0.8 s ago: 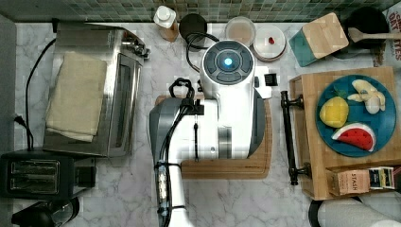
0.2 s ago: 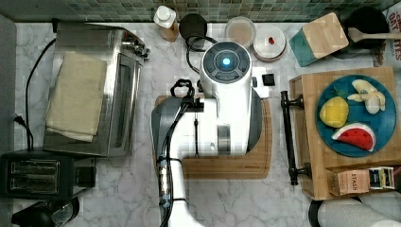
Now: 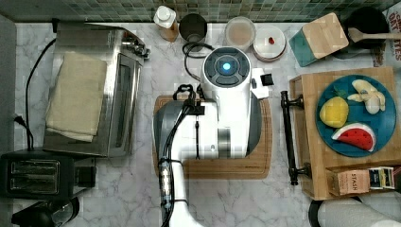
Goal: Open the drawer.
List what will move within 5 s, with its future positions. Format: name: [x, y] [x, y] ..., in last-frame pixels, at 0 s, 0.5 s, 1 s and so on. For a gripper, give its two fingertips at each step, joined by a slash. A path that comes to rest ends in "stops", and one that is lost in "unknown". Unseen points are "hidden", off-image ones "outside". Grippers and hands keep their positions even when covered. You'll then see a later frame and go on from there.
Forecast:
wooden drawer with black handle: [338, 134] [338, 134] [338, 134] [338, 134] [338, 134] [338, 134] [338, 134] [338, 134] [338, 134] [335, 135] [326, 135]
gripper: [238, 115]/[211, 99] [249, 118]/[218, 116] [278, 113]/[248, 115] [299, 123]/[269, 123] [303, 121]/[274, 121] [303, 116]/[274, 119] [302, 127]/[275, 129] [300, 134]/[273, 135] [294, 138]/[268, 139] [292, 140]/[267, 140] [281, 140]/[256, 138]

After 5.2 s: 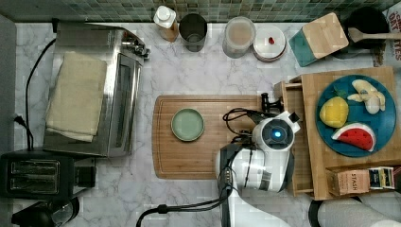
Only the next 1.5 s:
wooden drawer with black handle: [320, 136] [295, 138] [281, 139] [277, 140]
gripper: [274, 141]/[249, 136] [246, 142]/[222, 141] [231, 144]/[207, 148] [227, 144]/[203, 145]

